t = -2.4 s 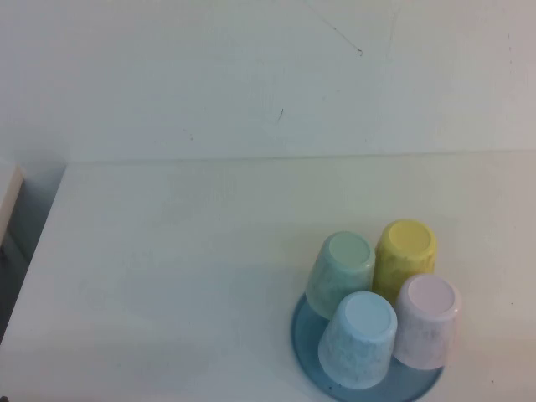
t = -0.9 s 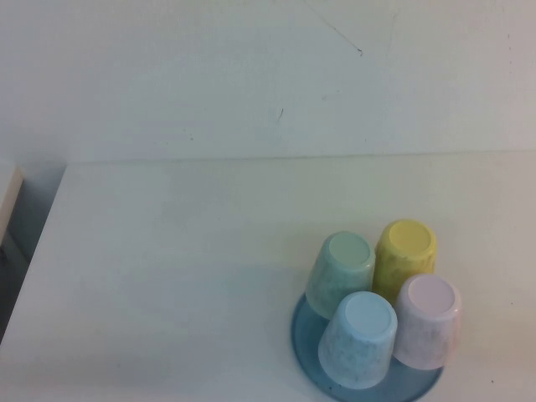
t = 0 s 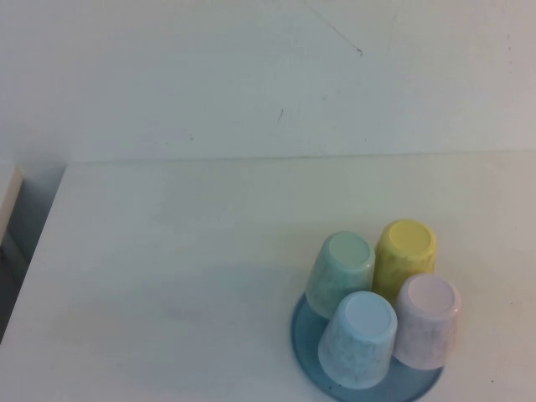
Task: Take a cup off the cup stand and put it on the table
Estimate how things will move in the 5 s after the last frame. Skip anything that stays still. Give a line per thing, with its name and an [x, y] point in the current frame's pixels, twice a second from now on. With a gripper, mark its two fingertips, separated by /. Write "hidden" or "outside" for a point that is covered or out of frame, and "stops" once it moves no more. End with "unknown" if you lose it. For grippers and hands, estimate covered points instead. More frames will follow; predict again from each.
pink cup: [426, 322] [426, 322] [426, 322] [426, 322] [426, 322] [429, 316] [445, 288] [396, 174] [312, 106] [271, 137] [265, 122]
robot's left gripper: outside [7, 324]/[7, 324] [134, 327]/[134, 327] [172, 330]/[172, 330] [224, 325]/[224, 325] [248, 316]/[248, 316] [263, 272]/[263, 272] [265, 208]/[287, 212] [240, 170]/[279, 160] [245, 163]/[263, 161] [252, 163]/[263, 163]
robot's right gripper: outside outside [526, 288]/[526, 288] [454, 316]/[466, 281] [424, 328]/[447, 276] [416, 324]/[435, 285] [436, 308]/[453, 266] [429, 130]/[462, 88] [338, 89]/[361, 70] [303, 114]/[315, 102] [296, 101]/[303, 93]

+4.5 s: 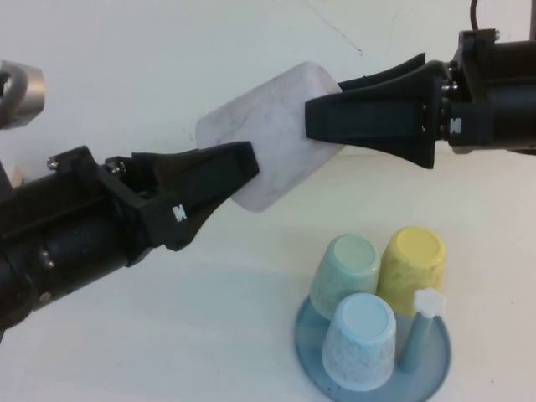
pink cup: [271, 137] [265, 122] [267, 120] [261, 128] [249, 148] [240, 168] [230, 187] [224, 221] [223, 278] [228, 301] [245, 309]
robot's left gripper: [245, 163]/[263, 161] [252, 163]/[263, 163] [253, 163]/[263, 164] [255, 165]/[266, 168] [264, 156]/[279, 160] [265, 156]/[279, 160] [252, 156]/[253, 156] [250, 255]/[251, 256] [248, 294]/[249, 294] [249, 310]/[251, 311] [244, 294]/[265, 306]
robot's right gripper: [303, 114]/[315, 102] [296, 101]/[303, 93] [296, 98]/[302, 90] [297, 99]/[303, 91] [294, 138]/[296, 122] [294, 138]/[296, 123] [294, 147]/[295, 130] [334, 229]/[334, 227] outside outside outside

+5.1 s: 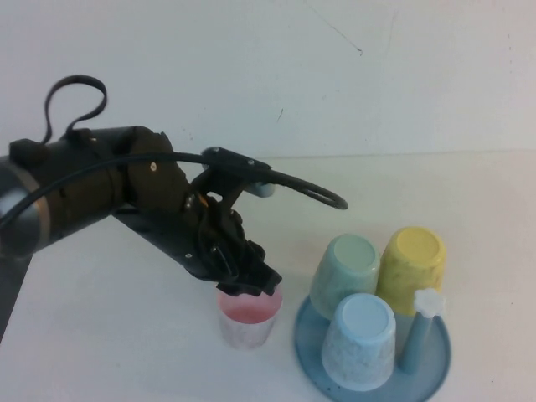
robot's left gripper: [245, 281]/[264, 291] [225, 209]/[226, 209] [157, 276]/[158, 276] [154, 286]/[154, 286] [76, 266]/[76, 266] outside outside outside stops

